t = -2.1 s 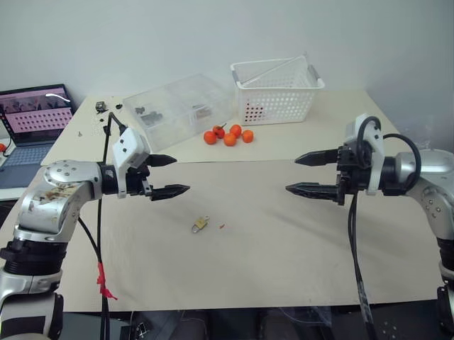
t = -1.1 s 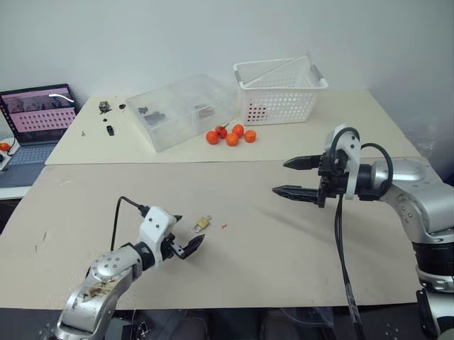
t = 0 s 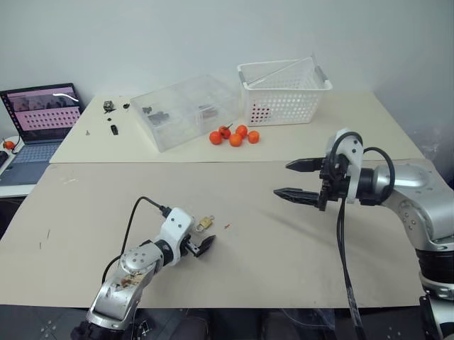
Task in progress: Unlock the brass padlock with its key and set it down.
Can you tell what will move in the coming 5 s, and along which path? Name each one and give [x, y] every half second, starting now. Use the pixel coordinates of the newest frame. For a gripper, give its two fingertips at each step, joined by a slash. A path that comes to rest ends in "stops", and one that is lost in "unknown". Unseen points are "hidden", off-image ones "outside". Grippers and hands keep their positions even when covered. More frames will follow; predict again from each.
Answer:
brass padlock: [204, 225] [202, 223] [195, 217] [210, 220] [219, 225] [227, 223] [229, 223] [230, 221] [232, 220] [236, 217] [240, 212]
small silver key: [211, 217] [209, 216] [204, 212] [221, 219] [232, 226] [240, 225] [243, 224] [243, 222] [245, 222] [249, 218] [253, 213]
left gripper: [193, 220]/[216, 235] [194, 220]/[211, 231] [193, 215]/[197, 221] [207, 216]/[210, 225] [218, 221]/[219, 229] [225, 219]/[226, 228] [228, 220]/[229, 228] [229, 217]/[229, 226] [231, 217]/[231, 225] [234, 214]/[235, 221] [239, 210]/[240, 216]
right gripper: [285, 166]/[273, 191] [286, 167]/[274, 193] [282, 173]/[271, 200] [264, 182]/[257, 213] [257, 197]/[250, 229] [249, 210]/[243, 230] [244, 218]/[241, 227] [243, 220]/[241, 223] [246, 217]/[243, 224] [247, 207]/[242, 224] [244, 199]/[239, 220]

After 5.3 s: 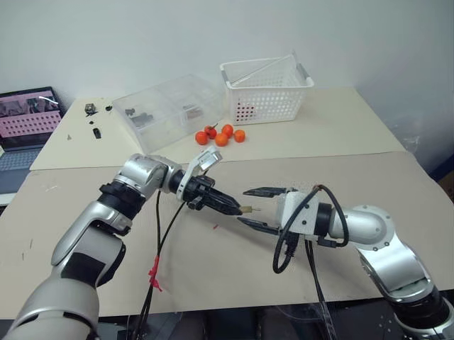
brass padlock: [243, 210] [242, 209] [240, 209] [240, 209] [240, 208] [239, 208] [239, 207] [239, 204] [240, 199] [244, 193] [245, 192]
small silver key: [256, 210] [255, 209] [254, 209] [254, 210] [253, 210] [253, 210] [253, 210] [253, 207] [254, 203] [258, 197] [260, 194]
left gripper: [241, 208]/[243, 213] [240, 208]/[241, 213] [238, 208]/[240, 213] [238, 207]/[239, 213] [237, 206]/[239, 213] [236, 205]/[238, 212] [236, 204]/[238, 211] [235, 194]/[236, 200] [232, 177]/[232, 182] [235, 181]/[235, 183] [238, 185]/[239, 187]
right gripper: [243, 193]/[236, 218] [244, 196]/[238, 221] [247, 199]/[241, 224] [245, 200]/[241, 218] [244, 203]/[242, 213] [243, 204]/[241, 211] [243, 203]/[241, 211] [244, 201]/[242, 208] [244, 196]/[242, 204] [250, 191]/[247, 198] [251, 188]/[249, 195]

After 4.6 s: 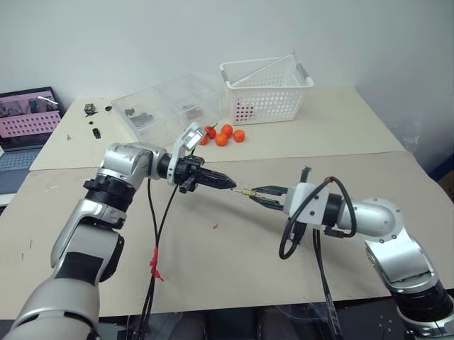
brass padlock: [245, 192] [245, 192] [251, 188] [249, 184] [244, 182] [244, 182] [249, 185] [254, 189] [246, 204] [240, 217] [242, 223]
small silver key: [260, 195] [260, 193] [265, 190] [263, 185] [258, 184] [258, 184] [263, 185] [268, 188] [259, 203] [253, 216] [254, 222]
left gripper: [236, 184]/[236, 186] [238, 185]/[239, 187] [236, 186]/[236, 188] [235, 187]/[236, 189] [235, 187]/[236, 189] [230, 184]/[231, 191] [217, 176]/[220, 194] [206, 158]/[211, 188] [208, 156]/[215, 189] [209, 159]/[216, 195] [207, 161]/[216, 196]
right gripper: [251, 189]/[249, 197] [251, 188]/[249, 195] [258, 185]/[255, 192] [255, 180]/[253, 187] [249, 179]/[247, 186] [250, 179]/[247, 186] [256, 182]/[253, 189] [261, 186]/[258, 194] [253, 201]/[249, 208] [247, 215]/[243, 221] [248, 222]/[244, 228]

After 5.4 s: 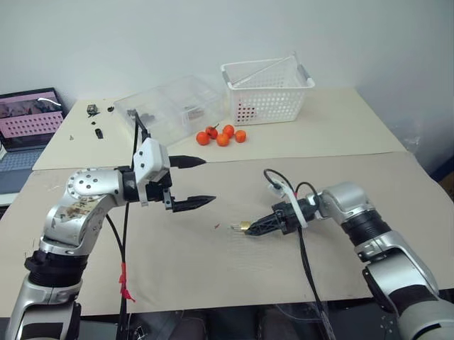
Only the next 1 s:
left gripper: [206, 161]/[216, 197] [210, 170]/[218, 204] [221, 169]/[230, 203]
right gripper: [248, 227]/[244, 233] [285, 200]/[278, 221] [275, 177]/[269, 209]

